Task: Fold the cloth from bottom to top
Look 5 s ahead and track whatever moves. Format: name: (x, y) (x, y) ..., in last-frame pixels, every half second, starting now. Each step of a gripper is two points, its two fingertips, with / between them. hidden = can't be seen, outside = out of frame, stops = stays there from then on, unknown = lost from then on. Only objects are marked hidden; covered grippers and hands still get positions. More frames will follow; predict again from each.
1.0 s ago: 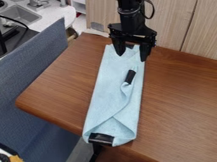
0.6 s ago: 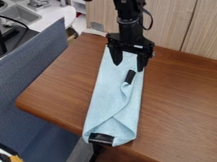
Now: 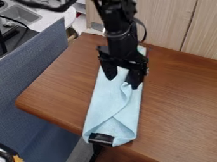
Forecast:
light blue cloth with black tape: (117, 95) (117, 95) (117, 96) (118, 96) (118, 95) (119, 86) (121, 78) (124, 71) (125, 68) stops
black robot gripper: (111, 80)/(134, 89) (108, 116)/(129, 130) (106, 142)/(125, 158) (111, 142)/(118, 147) (112, 141)/(117, 143) (114, 121)/(118, 123) (120, 99)/(123, 100) (127, 79)/(130, 80) (131, 70)/(134, 70) (130, 74)/(135, 75) (126, 69)/(139, 74)

